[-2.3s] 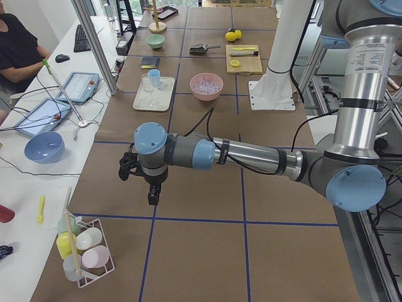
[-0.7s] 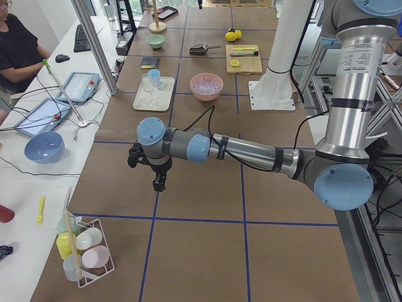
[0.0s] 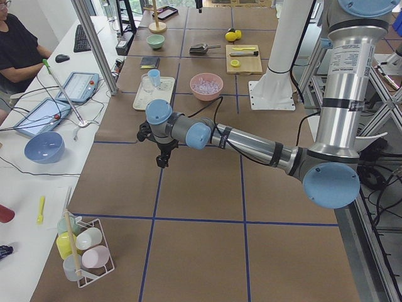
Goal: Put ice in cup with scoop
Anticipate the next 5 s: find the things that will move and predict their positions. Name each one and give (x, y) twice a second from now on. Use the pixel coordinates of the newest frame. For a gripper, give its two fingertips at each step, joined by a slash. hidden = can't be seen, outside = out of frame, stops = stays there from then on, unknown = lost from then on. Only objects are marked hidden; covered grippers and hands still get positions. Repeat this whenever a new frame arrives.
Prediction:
robot's left gripper: (166, 165)/(176, 148) (173, 137)/(186, 125) (184, 117)/(198, 109) (192, 110)/(206, 105) (194, 106)/(209, 102) (195, 105)/(210, 101) (196, 105)/(211, 101) (197, 105)/(211, 101) (197, 105)/(211, 101) (201, 106)/(215, 101) (204, 105)/(218, 102)
robot's right gripper: (202, 14)/(200, 10) (202, 18)/(199, 15) (205, 28)/(204, 25) (212, 37)/(212, 33) (219, 48)/(219, 42) (218, 50)/(218, 43) (219, 53)/(219, 46) (218, 53)/(218, 49) (218, 51)/(218, 50) (216, 46)/(216, 44) (218, 43)/(217, 42)

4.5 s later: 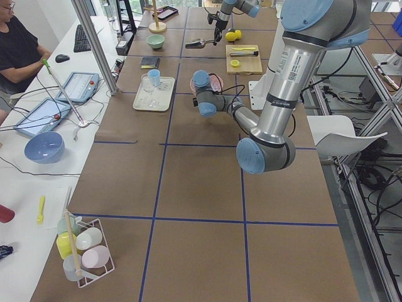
metal scoop: (198, 43) (199, 47) (201, 50) (203, 53) (205, 57) (206, 59) (206, 61) (207, 64) (210, 66) (210, 69) (211, 71)
robot's right gripper: (216, 46)/(216, 45) (218, 43)/(217, 42) (220, 46)/(219, 45) (222, 47)/(220, 46) (223, 46)/(220, 45) (220, 44)/(217, 43) (216, 44)/(213, 42) (216, 44)/(213, 43) (217, 47)/(214, 46) (220, 50)/(216, 50) (220, 54)/(217, 53)

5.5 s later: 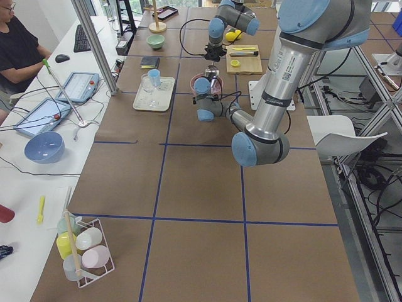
metal scoop: (212, 73) (211, 74) (210, 75) (209, 75) (209, 75) (208, 74) (208, 74) (206, 72) (205, 70) (195, 62) (185, 55)
robot's right gripper: (219, 58)/(216, 57) (219, 61)/(216, 60) (219, 63)/(217, 63) (219, 66)/(216, 65) (219, 67)/(216, 66) (219, 68)/(216, 68) (220, 68)/(217, 68) (219, 69)/(216, 68) (218, 66)/(216, 66) (217, 60)/(214, 59) (205, 50)/(203, 49)

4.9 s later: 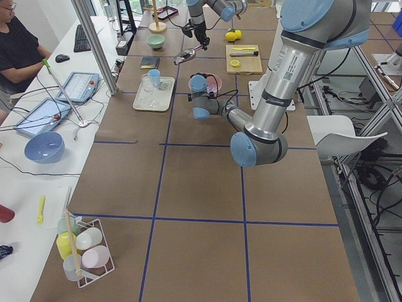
metal scoop: (187, 55) (176, 56) (165, 57) (164, 58) (165, 59) (166, 59) (166, 60) (167, 56) (172, 47) (182, 40) (188, 40)
robot's right gripper: (208, 51)/(206, 50) (191, 50)/(190, 49) (186, 51)/(185, 49) (184, 50)/(183, 49) (185, 49)/(183, 47) (186, 47)/(184, 46) (185, 46)/(183, 44) (185, 45)/(183, 43) (194, 47)/(193, 45) (204, 41)/(204, 39) (210, 41)/(210, 39)

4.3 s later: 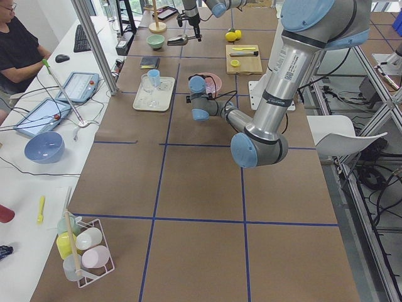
metal scoop: (180, 40) (186, 40) (193, 40) (195, 43) (197, 46) (199, 49) stops
robot's left gripper: (193, 102)/(207, 100) (190, 102)/(204, 101) (182, 110)/(196, 107) (172, 133)/(187, 128) (164, 142)/(179, 134) (157, 145)/(172, 136) (153, 148)/(168, 139) (149, 164)/(162, 152) (149, 188)/(159, 170) (161, 213)/(170, 192) (164, 216)/(173, 195)
robot's right gripper: (201, 43)/(201, 41) (208, 40)/(208, 38) (213, 44)/(213, 43) (217, 50)/(217, 48) (218, 52)/(218, 50) (218, 52)/(218, 51) (218, 54)/(218, 48) (214, 49)/(214, 41) (203, 34)/(205, 28) (199, 22)/(200, 16) (201, 12)/(201, 7)

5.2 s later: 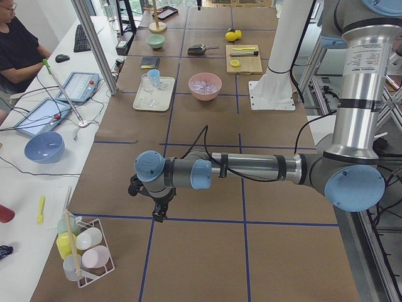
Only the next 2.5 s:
robot's left gripper: (165, 216)/(173, 195) (165, 217)/(173, 195) (165, 218)/(171, 196) (162, 215)/(169, 193) (163, 211)/(170, 189) (167, 206)/(174, 186)

